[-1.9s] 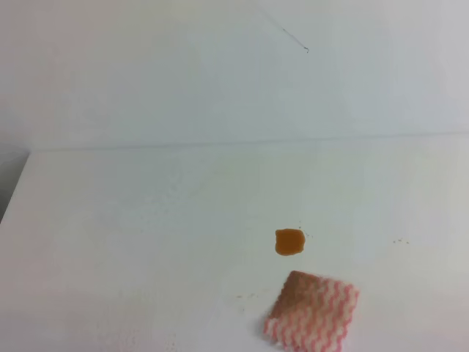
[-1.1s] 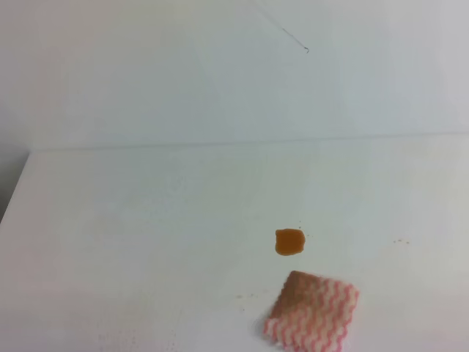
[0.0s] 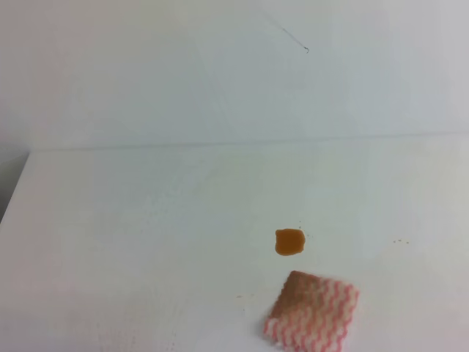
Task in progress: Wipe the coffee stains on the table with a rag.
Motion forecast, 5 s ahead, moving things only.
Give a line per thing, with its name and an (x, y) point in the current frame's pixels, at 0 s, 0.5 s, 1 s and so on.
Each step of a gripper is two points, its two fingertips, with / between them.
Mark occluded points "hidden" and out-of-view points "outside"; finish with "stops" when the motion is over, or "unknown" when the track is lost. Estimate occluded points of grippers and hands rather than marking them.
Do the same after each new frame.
robot's right gripper: outside outside outside outside outside outside (438, 267)/(438, 267) (430, 256)/(430, 256) (428, 257)/(428, 257) (426, 259)/(427, 259) (352, 296)/(363, 271)

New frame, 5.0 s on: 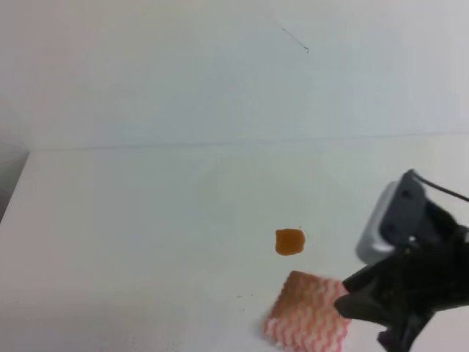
pink and white striped rag: (313, 313) (313, 313) (308, 313) (310, 288) (327, 224) (338, 203) (297, 236) (257, 243) (320, 229) (231, 285) (161, 336)
robot's right gripper: (352, 296)/(363, 271) (318, 320)/(334, 273) (316, 343)/(332, 288) (313, 329)/(320, 305) (304, 246)/(306, 243) (368, 206)/(372, 204) (316, 236)/(319, 234) (234, 278)/(236, 275) (319, 244)/(322, 241) (285, 247)/(288, 244) (174, 351)/(176, 346)

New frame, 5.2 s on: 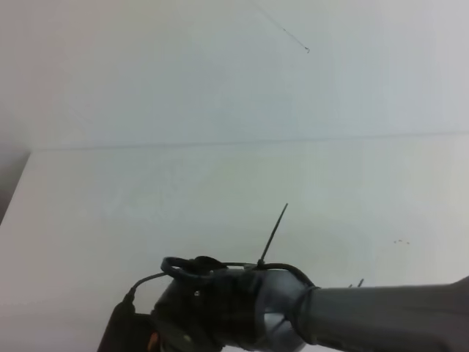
pink and white striped rag: (163, 349) (308, 252) (356, 246) (285, 257) (213, 269) (170, 277) (237, 270) (304, 264) (346, 261) stops
robot's right gripper: outside (313, 265)/(315, 262) (354, 255)/(357, 253) (196, 329)/(199, 325) (133, 349)/(136, 344) (213, 251)/(215, 248) (347, 205)/(350, 203) (353, 240)/(357, 238) (342, 241)/(371, 229) (424, 136)/(446, 126) outside

